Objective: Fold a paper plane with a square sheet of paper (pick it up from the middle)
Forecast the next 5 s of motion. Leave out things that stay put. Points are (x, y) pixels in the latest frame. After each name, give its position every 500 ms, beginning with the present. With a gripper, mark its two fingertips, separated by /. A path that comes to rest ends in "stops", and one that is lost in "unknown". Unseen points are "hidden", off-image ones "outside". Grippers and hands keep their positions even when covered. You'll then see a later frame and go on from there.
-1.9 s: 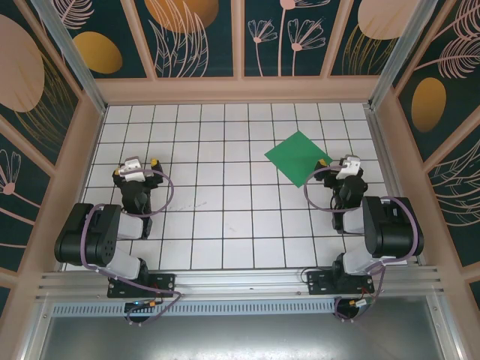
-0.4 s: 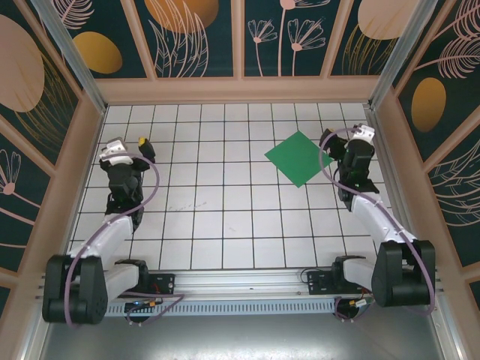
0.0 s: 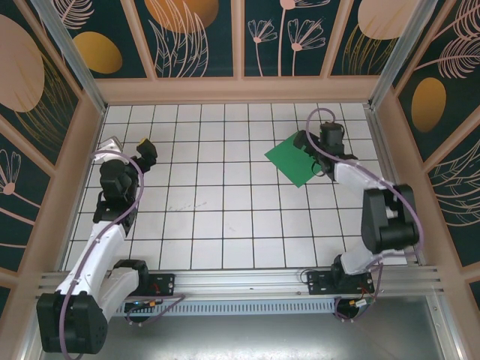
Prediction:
green square paper sheet: (299, 158) (299, 158) (274, 175) (252, 186) (252, 185) (281, 200) (281, 200) (281, 200) (281, 199) (262, 188) (241, 179)
robot's left gripper: (120, 153)/(144, 141) (133, 159)/(157, 149) (136, 161)/(159, 151) (138, 161)/(160, 151) (138, 161)/(161, 151) (142, 162)/(164, 152) (147, 163)/(168, 153) (147, 164)/(169, 154) (147, 164)/(169, 154) (153, 165)/(173, 155) (174, 178)/(187, 164)
robot's right gripper: (301, 138)/(321, 150) (286, 142)/(305, 154) (263, 161)/(281, 173) (232, 154)/(253, 163) (234, 155)/(255, 161) (268, 168)/(290, 176) (268, 193)/(293, 189) (271, 201)/(294, 197) (273, 200)/(292, 197) (268, 194)/(276, 194) (239, 171)/(244, 174)

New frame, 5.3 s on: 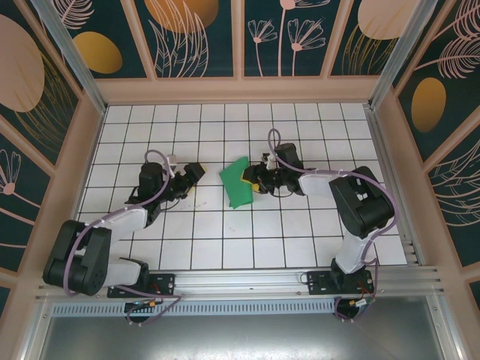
green square paper sheet: (238, 182) (238, 182) (238, 181) (237, 182) (237, 184) (238, 186) (241, 188) (244, 190) stops
robot's left gripper: (196, 182)/(205, 170) (223, 189)/(227, 180) (223, 187)/(227, 178) (228, 187)/(231, 179) (228, 184)/(228, 181) (229, 182)/(229, 182) (236, 183)/(237, 182) (235, 190)/(236, 189) (234, 191)/(237, 189) (225, 178)/(234, 171) (211, 179)/(229, 167)
robot's right gripper: (241, 178)/(246, 184) (243, 177)/(247, 184) (244, 177)/(248, 184) (243, 176)/(246, 184) (240, 179)/(244, 186) (246, 181)/(257, 191) (255, 180)/(267, 187) (250, 186)/(261, 191) (251, 188)/(260, 191) stops

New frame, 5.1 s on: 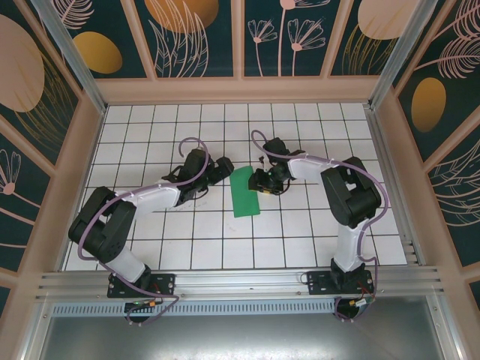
robot's left gripper: (210, 178)/(229, 166) (209, 174)/(228, 164) (219, 175)/(234, 167) (230, 178)/(237, 174) (236, 180)/(239, 178) (237, 184)/(238, 184) stops
robot's right gripper: (252, 191)/(262, 193) (253, 191)/(262, 193) (253, 191)/(262, 193) (253, 191)/(262, 193) (252, 192)/(262, 193) (252, 192)/(262, 194) (252, 190)/(262, 192) (257, 176)/(261, 177) (248, 178)/(248, 178) (246, 180)/(246, 180) (257, 182)/(257, 182)

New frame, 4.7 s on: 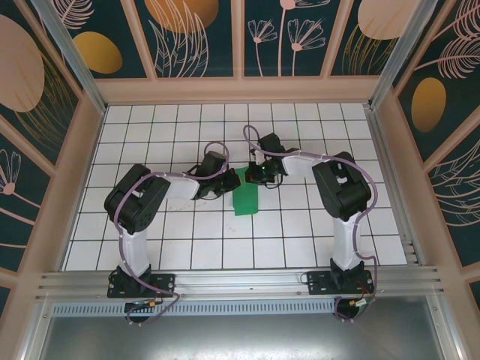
robot's right gripper: (247, 180)/(247, 180) (265, 181)/(265, 181) (251, 179)/(251, 179) (264, 173)/(264, 173) (248, 172)/(248, 172) (262, 165)/(262, 165) (255, 175)/(255, 175) (251, 185)/(251, 185) (252, 189)/(253, 189) (254, 189)/(254, 189) (247, 197)/(247, 197)

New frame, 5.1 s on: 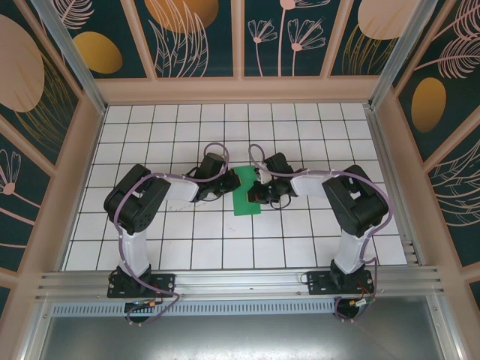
green square paper sheet: (245, 191) (245, 191) (237, 196) (226, 205) stops
robot's left gripper: (237, 184)/(237, 184) (237, 184)/(237, 184) (227, 188)/(228, 188) (218, 198)/(218, 198) (226, 187)/(227, 187) (231, 190)/(231, 190) (231, 192)/(231, 191) (231, 191)/(231, 191) (230, 191)/(231, 191) (231, 190)/(232, 190) (232, 187)/(233, 186)
robot's right gripper: (248, 200)/(249, 200) (256, 210)/(257, 210) (259, 198)/(259, 198) (236, 198)/(236, 198) (236, 202)/(236, 202) (236, 202)/(236, 202) (236, 204)/(237, 204) (237, 210)/(237, 210) (238, 216)/(238, 216) (245, 225)/(246, 225) (246, 212)/(247, 212)

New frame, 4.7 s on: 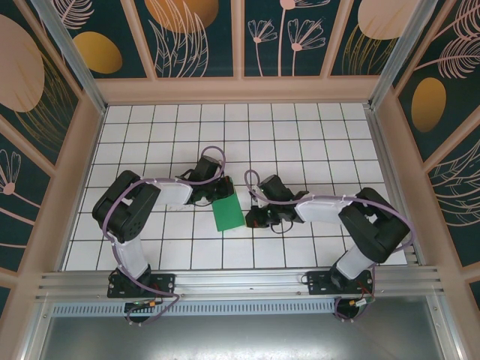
robot's left gripper: (231, 190)/(232, 190) (229, 180)/(234, 179) (209, 192)/(220, 186) (214, 203)/(220, 199) (214, 205)/(214, 204) (213, 206)/(214, 206) (213, 200)/(214, 200) stops
robot's right gripper: (247, 224)/(247, 224) (242, 209)/(244, 209) (238, 208)/(240, 208) (236, 204)/(239, 205) (233, 204)/(235, 204) (233, 206)/(235, 206) (232, 203)/(234, 203) (228, 196)/(231, 196) (227, 199)/(229, 200) (228, 202)/(230, 202) (231, 205)/(233, 205)

